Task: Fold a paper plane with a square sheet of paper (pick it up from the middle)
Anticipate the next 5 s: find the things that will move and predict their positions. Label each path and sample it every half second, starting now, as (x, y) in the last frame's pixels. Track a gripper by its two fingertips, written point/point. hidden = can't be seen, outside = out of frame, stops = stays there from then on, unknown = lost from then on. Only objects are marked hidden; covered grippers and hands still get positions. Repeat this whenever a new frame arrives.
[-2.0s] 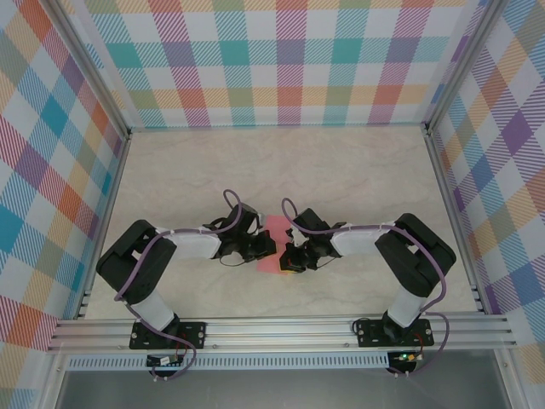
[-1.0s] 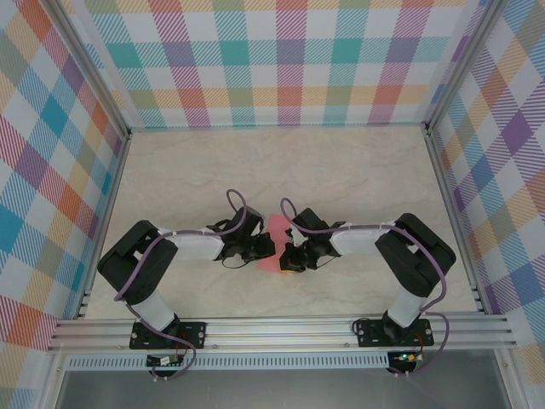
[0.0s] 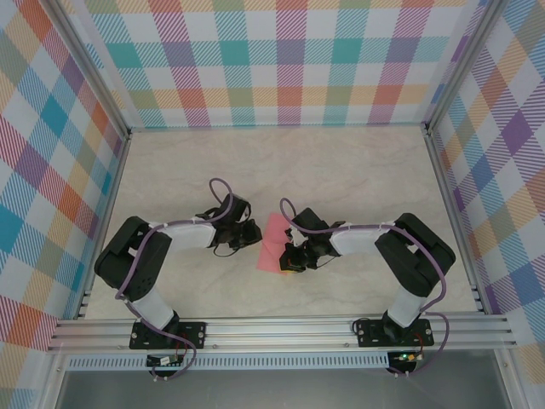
robot's left gripper: (256, 238)/(259, 237) (266, 237)/(268, 236) (266, 245)/(268, 244) (267, 245)/(268, 244) (267, 245)/(268, 244) (267, 245)/(268, 244) (267, 245)/(268, 244) (267, 245)/(268, 244) (266, 245)/(268, 244) (266, 245)/(269, 244) (260, 240)/(265, 239)
robot's right gripper: (282, 271)/(282, 271) (281, 270)/(281, 270) (282, 269)/(282, 269) (273, 259)/(273, 259) (277, 265)/(279, 266) (284, 275)/(286, 275) (288, 257)/(298, 259) (285, 249)/(295, 251) (282, 246)/(291, 250) (282, 246)/(290, 250) (282, 248)/(284, 249)

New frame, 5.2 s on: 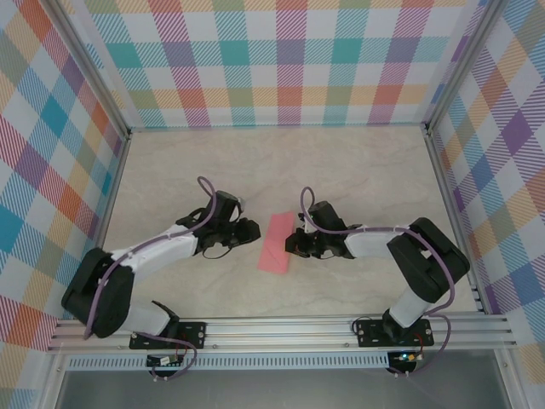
pink paper sheet: (278, 244) (291, 238) (311, 244) (324, 238) (308, 241) (300, 243) (294, 245) stops
robot's left gripper: (253, 236)/(259, 234) (210, 249)/(222, 247) (201, 255)/(220, 253) (198, 254)/(219, 252) (191, 252)/(213, 249) (190, 252)/(214, 249) (219, 250)/(238, 244) (253, 241)/(269, 236) (267, 239)/(279, 235) (275, 236)/(285, 233) (273, 236)/(285, 234)
robot's right gripper: (284, 249)/(285, 249) (295, 246)/(296, 246) (315, 253)/(315, 253) (324, 231)/(324, 231) (302, 242)/(304, 241) (272, 252)/(283, 249) (272, 233)/(287, 233) (298, 237)/(308, 239) (302, 245)/(310, 247) (302, 254)/(309, 257) (303, 253)/(312, 256)

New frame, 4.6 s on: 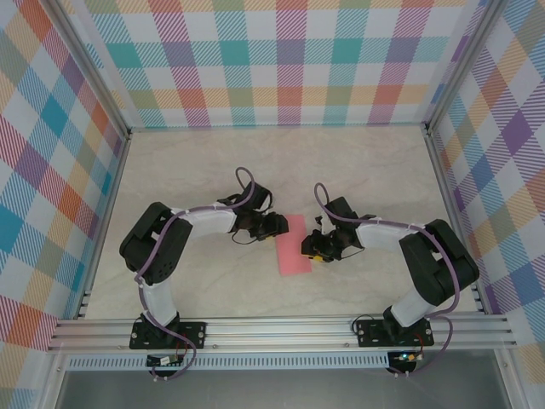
robot's left gripper: (277, 235)/(287, 232) (270, 235)/(282, 233) (278, 235)/(282, 234) (279, 238)/(282, 237) (279, 239)/(282, 238) (279, 239)/(282, 238) (279, 239)/(283, 238) (275, 242)/(286, 243) (284, 263)/(298, 276) (290, 261)/(303, 276) (297, 262)/(300, 265)
robot's right gripper: (302, 254)/(309, 257) (303, 253)/(312, 256) (305, 248)/(313, 251) (302, 247)/(311, 250) (300, 245)/(307, 248) (299, 241)/(307, 245) (298, 239)/(305, 243) (301, 242)/(304, 244) stops

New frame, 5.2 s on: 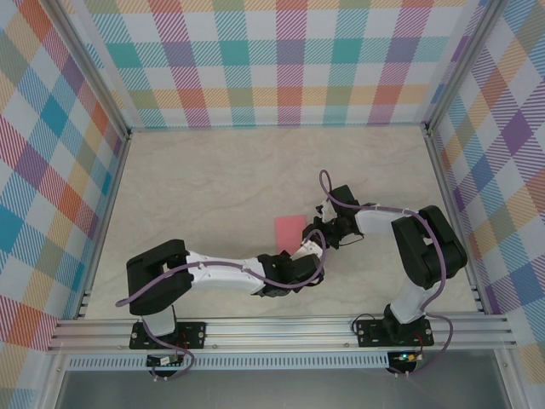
robot's left gripper: (297, 262)/(297, 262) (290, 260)/(290, 260) (284, 261)/(284, 261) (284, 259)/(284, 259) (280, 259)/(280, 259) (277, 256)/(277, 256) stops
robot's right gripper: (301, 242)/(305, 244) (301, 240)/(308, 244) (300, 225)/(303, 227) (291, 227)/(293, 229) (292, 231)/(294, 232) (292, 231)/(294, 232) (292, 231)/(294, 232) (292, 231)/(294, 232) (292, 231)/(294, 232) (291, 231)/(294, 232) (297, 233)/(299, 234)

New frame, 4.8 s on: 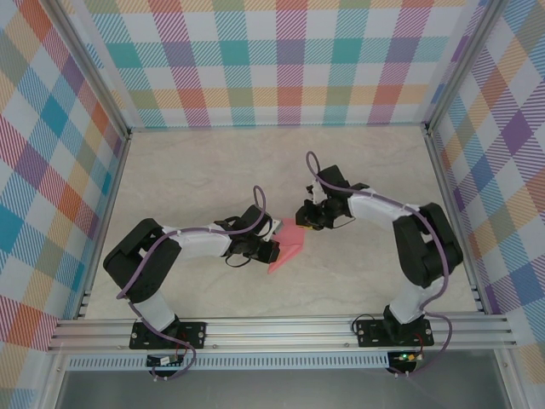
robot's left gripper: (276, 255)/(276, 255) (276, 255)/(276, 255) (276, 255)/(276, 255) (276, 255)/(276, 255) (276, 255)/(276, 255) (276, 255)/(276, 255) (276, 255)/(276, 255) (276, 255)/(276, 255) (276, 255)/(276, 255) (260, 247)/(270, 250) (277, 252)/(281, 252)
robot's right gripper: (296, 224)/(300, 226) (290, 244)/(292, 244) (287, 248)/(289, 249) (289, 250)/(291, 251) (291, 247)/(294, 248) (295, 248)/(297, 249) (291, 244)/(294, 244) (292, 242)/(295, 243) (289, 247)/(291, 248) stops

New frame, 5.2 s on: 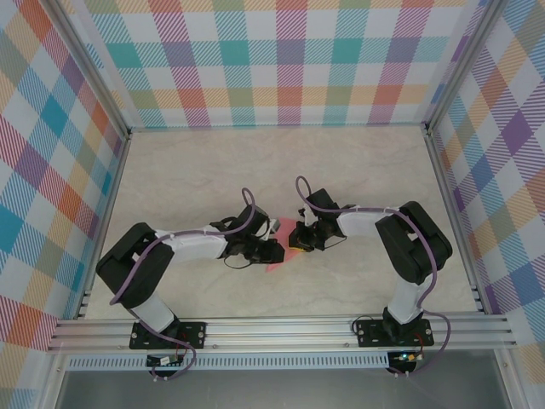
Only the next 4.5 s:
robot's left gripper: (280, 259)/(283, 258) (278, 263)/(282, 263) (278, 263)/(281, 263) (278, 267)/(281, 267) (272, 267)/(276, 267) (266, 269)/(269, 269) (261, 272)/(264, 272) (275, 254)/(276, 254) stops

